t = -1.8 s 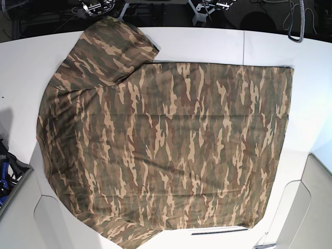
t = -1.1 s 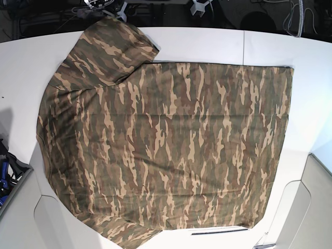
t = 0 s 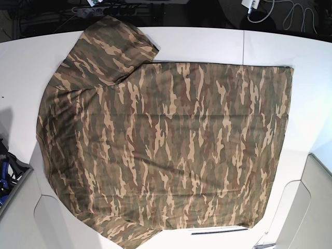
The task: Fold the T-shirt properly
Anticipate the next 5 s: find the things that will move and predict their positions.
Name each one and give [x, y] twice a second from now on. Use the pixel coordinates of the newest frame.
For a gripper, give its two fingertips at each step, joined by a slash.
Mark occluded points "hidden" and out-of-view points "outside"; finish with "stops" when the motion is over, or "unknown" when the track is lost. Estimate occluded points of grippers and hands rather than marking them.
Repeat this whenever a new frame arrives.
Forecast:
camouflage T-shirt: [158, 137] [158, 137] [158, 137] [158, 137] [158, 137] [158, 137] [158, 138] [157, 138] [157, 148] [157, 163] [158, 172]
robot's left gripper: outside [242, 9]/[240, 9] [271, 33]/[261, 29] [282, 50]/[267, 44] [306, 76]/[291, 74] [304, 79]/[291, 81] [281, 77]/[268, 76] [269, 71]/[268, 70] [279, 90]/[278, 90] [284, 123]/[283, 123] [289, 130]/[287, 130]
robot's right gripper: outside [108, 1]/[102, 3] [76, 40]/[66, 41] [70, 51]/[58, 50] [97, 52]/[86, 52] [100, 52]/[89, 52] [101, 52]/[90, 52] [96, 51]/[96, 51] [76, 74]/[76, 74] [70, 117]/[69, 117] [65, 147]/[65, 147]

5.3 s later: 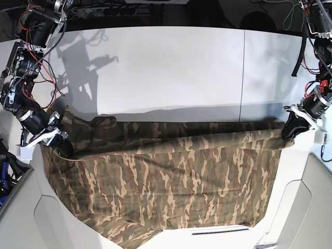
camouflage T-shirt: [158, 175] [158, 177] [159, 176] [158, 182] stops
robot's left gripper: [285, 139]/[283, 139] [285, 148]/[284, 148] [280, 157]/[278, 157] [281, 166]/[276, 166] [283, 165]/[274, 165] [289, 165]/[276, 166] [297, 158]/[284, 161] [294, 146]/[281, 150] [293, 143]/[280, 150] [286, 149]/[273, 158] [272, 151]/[266, 154]
robot's right gripper: [68, 155]/[68, 155] [73, 169]/[72, 169] [81, 171]/[81, 171] [74, 185]/[74, 185] [84, 186]/[69, 181] [59, 180]/[46, 173] [44, 155]/[35, 145] [44, 142]/[36, 132] [56, 148]/[46, 138] [69, 152]/[60, 142] [67, 152]/[63, 148]

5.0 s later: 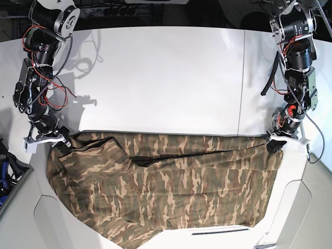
camouflage T-shirt: [161, 182] [162, 181] [162, 175] [158, 159] [158, 140] [158, 125] [158, 115] [157, 112] [157, 109] stops
robot's left gripper: [272, 151]/[266, 154] [273, 156]/[272, 156] [272, 148]/[271, 148] [267, 131]/[266, 131] [276, 108]/[275, 108] [276, 86]/[275, 86] [274, 73]/[272, 72] [270, 68]/[269, 68] [284, 71]/[273, 70] [311, 89]/[301, 89] [318, 127]/[308, 128]
robot's right gripper: [67, 152]/[63, 148] [72, 154]/[71, 153] [68, 147]/[68, 146] [63, 126]/[61, 125] [59, 100]/[58, 99] [56, 83]/[55, 82] [58, 70]/[57, 70] [53, 66]/[52, 66] [47, 75]/[40, 71] [19, 107]/[11, 102] [23, 147]/[14, 141]

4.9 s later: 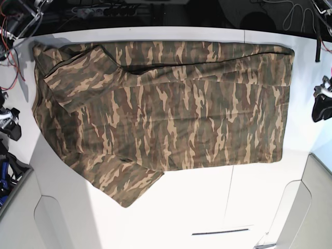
camouflage T-shirt: [158, 109] [158, 109] [158, 109] [158, 109] [159, 109] [160, 109] [160, 109] [157, 102] [154, 93] [153, 89] [153, 89]
robot's left gripper: [323, 121]/[312, 122] [304, 143]/[291, 146] [292, 149]/[280, 153] [282, 152]/[270, 156] [278, 152]/[272, 154] [275, 154]/[274, 154] [279, 163]/[278, 163] [280, 143]/[279, 143] [285, 123]/[285, 123] [284, 119]/[283, 119] [284, 119]/[283, 119]
robot's right gripper: [18, 139]/[9, 133] [39, 163]/[30, 156] [46, 153]/[38, 146] [57, 156]/[50, 148] [71, 155]/[66, 152] [72, 154]/[71, 153] [70, 166]/[69, 166] [60, 148]/[59, 148] [50, 125]/[49, 125] [54, 125]/[43, 122] [46, 156]/[33, 152]

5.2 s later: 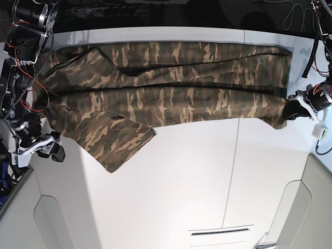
camouflage T-shirt: [153, 89] [155, 89] [156, 88] [156, 88] [156, 87] [157, 83] [156, 80] [154, 76] stops
robot's left gripper: [284, 119]/[283, 119] [280, 118]/[279, 118] [279, 118]/[278, 118] [279, 118]/[278, 118] [277, 117]/[277, 116] [278, 113]/[277, 112] [285, 99]/[284, 98] [286, 93]/[285, 93] [290, 95]/[282, 92] [317, 105]/[309, 104] [311, 94]/[301, 93]
robot's right gripper: [61, 160]/[49, 157] [105, 155]/[92, 154] [106, 153]/[103, 153] [109, 158]/[108, 158] [83, 150]/[83, 150] [64, 114]/[64, 114] [66, 87]/[65, 87] [67, 71]/[67, 71] [69, 70]/[60, 68] [27, 93]/[19, 90] [55, 106]/[54, 106]

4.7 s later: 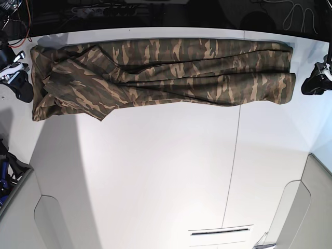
camouflage T-shirt: [155, 75] [155, 75] [155, 75] [155, 75] [155, 75] [155, 75] [155, 75] [155, 76] [155, 77] [154, 80] [154, 83]
robot's left gripper: [313, 95]/[304, 94] [310, 94]/[299, 93] [296, 80]/[282, 78] [296, 76]/[283, 76] [288, 72]/[281, 72] [284, 75]/[277, 75] [275, 71]/[268, 71] [275, 77]/[270, 77] [276, 81]/[269, 81] [281, 91]/[273, 91] [277, 97]/[276, 97]
robot's right gripper: [29, 101]/[29, 101] [62, 101]/[62, 101] [64, 87]/[64, 87] [65, 88]/[65, 88] [65, 89]/[65, 89] [65, 88]/[65, 88] [66, 89]/[66, 89] [68, 87]/[68, 87] [69, 87]/[68, 87] stops

